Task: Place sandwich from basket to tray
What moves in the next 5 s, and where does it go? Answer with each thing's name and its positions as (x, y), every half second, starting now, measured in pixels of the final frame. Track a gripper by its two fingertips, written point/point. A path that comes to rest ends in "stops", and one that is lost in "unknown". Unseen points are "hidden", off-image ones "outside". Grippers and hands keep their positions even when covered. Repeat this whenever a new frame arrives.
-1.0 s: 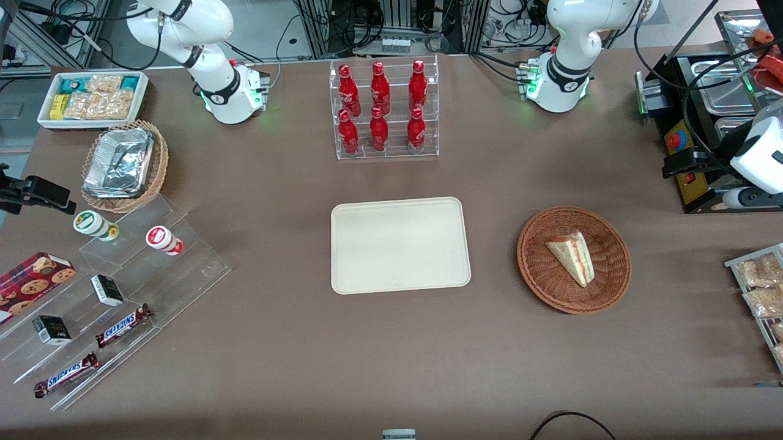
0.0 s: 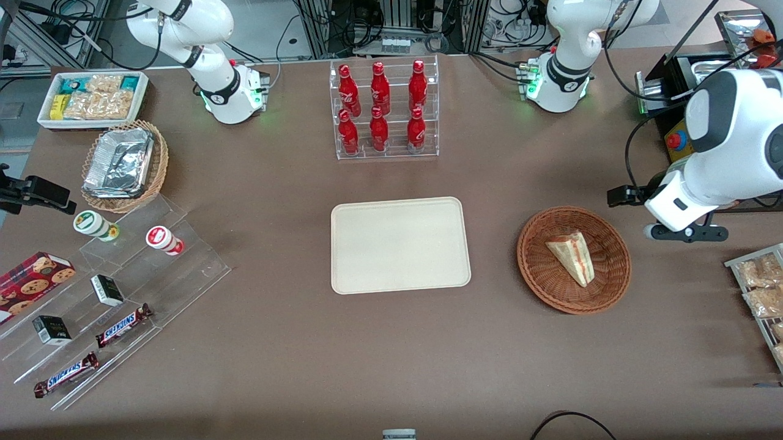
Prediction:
triangular sandwich: (573, 258) (573, 258) (573, 258) (573, 258) (573, 258) (573, 258) (574, 260) (514, 251) (462, 248) (409, 244) (401, 243)
gripper: (612, 203)/(653, 204) (597, 220)/(635, 219) (578, 241)/(608, 226) (565, 256)/(588, 235) (560, 256)/(584, 235) (560, 253)/(576, 238) (568, 249)/(575, 243) (514, 235)/(519, 233) (443, 224)/(449, 223) (403, 227)/(408, 225) (394, 225)/(399, 224)

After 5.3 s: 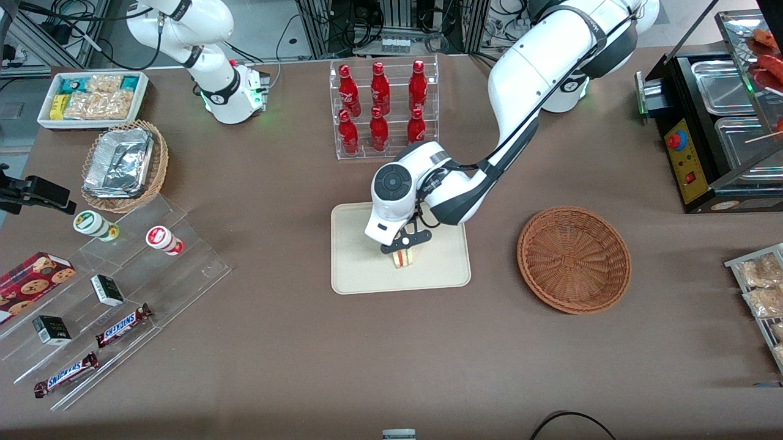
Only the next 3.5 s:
gripper: (392, 228)/(401, 225) (378, 229)/(409, 219) (391, 201)/(428, 194) (467, 218)/(508, 211) (528, 208)/(573, 206) (603, 178)/(651, 180) (658, 143)/(710, 144) (687, 137)/(739, 137)

